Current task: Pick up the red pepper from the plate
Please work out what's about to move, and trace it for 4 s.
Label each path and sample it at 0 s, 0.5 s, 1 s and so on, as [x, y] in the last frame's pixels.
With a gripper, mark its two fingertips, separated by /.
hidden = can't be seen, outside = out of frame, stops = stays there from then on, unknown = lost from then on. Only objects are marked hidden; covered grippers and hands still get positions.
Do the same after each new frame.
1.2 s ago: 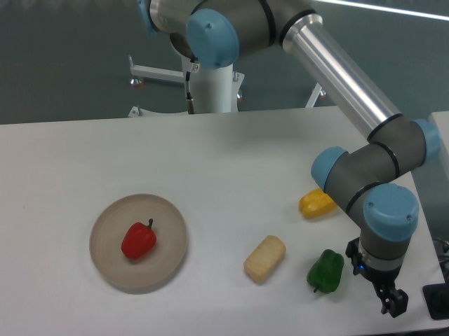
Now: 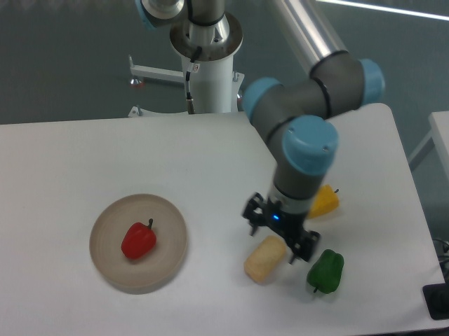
red pepper: [139, 240] [139, 240] [139, 240] [139, 240] [139, 240] [139, 240] [138, 241] [154, 241] [192, 239]
gripper: [307, 267]/[271, 240] [226, 236]/[189, 217] [178, 235]/[144, 215] [166, 244]/[134, 223] [155, 243]/[125, 221] [156, 246]/[126, 225] [153, 246]/[132, 231] [147, 243]/[134, 234] [181, 242]/[167, 233]

